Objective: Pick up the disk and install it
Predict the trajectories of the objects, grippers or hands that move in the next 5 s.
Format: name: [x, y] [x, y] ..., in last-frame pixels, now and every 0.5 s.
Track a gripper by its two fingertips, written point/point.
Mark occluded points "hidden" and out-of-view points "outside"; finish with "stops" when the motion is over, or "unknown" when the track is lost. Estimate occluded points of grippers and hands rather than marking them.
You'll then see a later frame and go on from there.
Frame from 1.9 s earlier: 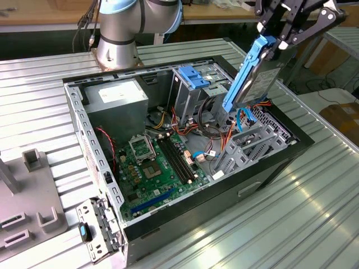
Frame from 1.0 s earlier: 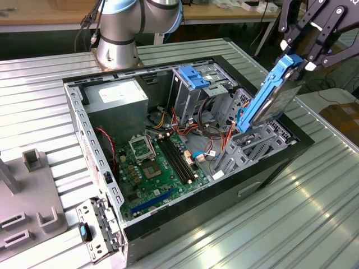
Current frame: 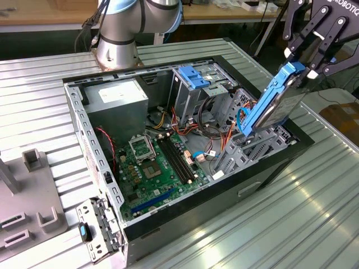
hard disk in blue caddy: [281, 99] [281, 100] [279, 103] [277, 108] [274, 110] [271, 112] [271, 113] [271, 113] [269, 115] [265, 120] [263, 125]
gripper: [285, 73]/[297, 84] [286, 74]/[297, 85] [283, 78]/[295, 89] [280, 83]/[291, 94] [276, 84]/[287, 95] [275, 86]/[286, 97] [274, 87]/[285, 98] [274, 87]/[285, 98] [273, 87]/[284, 98] [267, 97]/[278, 108] [264, 103]/[274, 113]

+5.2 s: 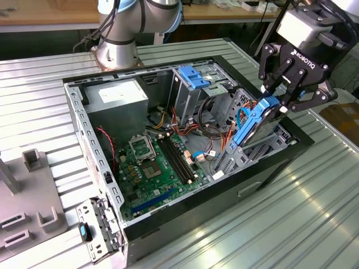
hard disk in blue caddy: [261, 127] [260, 128] [257, 132] [253, 137] [250, 141] [246, 146] [243, 151] stops
gripper: [263, 104]/[273, 115] [263, 105]/[272, 115] [259, 111]/[268, 121] [254, 118]/[263, 128] [251, 123]/[259, 133] [250, 124]/[259, 134] [249, 121]/[261, 136] [252, 120]/[265, 135] [253, 120]/[266, 134] [252, 121]/[265, 136] [252, 119]/[264, 133]

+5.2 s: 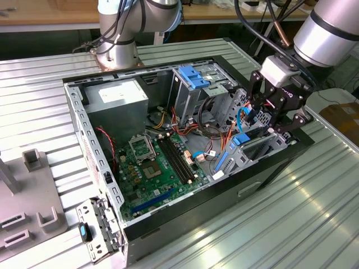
gripper: [252, 119]/[264, 133] [252, 119]/[264, 133] [251, 119]/[264, 133] [252, 119]/[264, 133] [257, 117]/[269, 131] [258, 115]/[270, 129] [258, 114]/[270, 128] [256, 113]/[268, 127] [253, 114]/[265, 128] [252, 113]/[264, 127] [255, 117]/[260, 124]

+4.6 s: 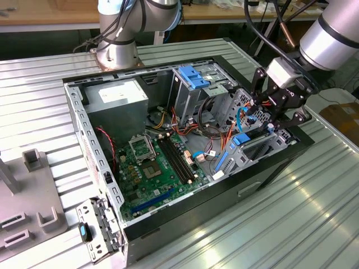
gripper: [252, 113]/[264, 127] [255, 117]/[260, 124] [255, 117]/[258, 122] [253, 114]/[256, 119] [253, 115]/[256, 119] [254, 116]/[255, 118] [255, 115]/[257, 117] [255, 117]/[257, 119] [255, 118]/[257, 120] stops

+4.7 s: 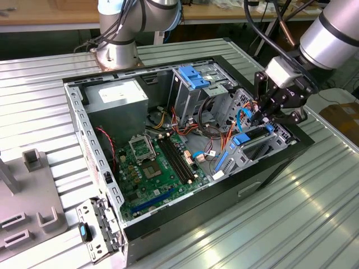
gripper: [256, 119]/[257, 121] [257, 121]/[259, 124] [257, 122]/[259, 125] [257, 123]/[259, 125] stops

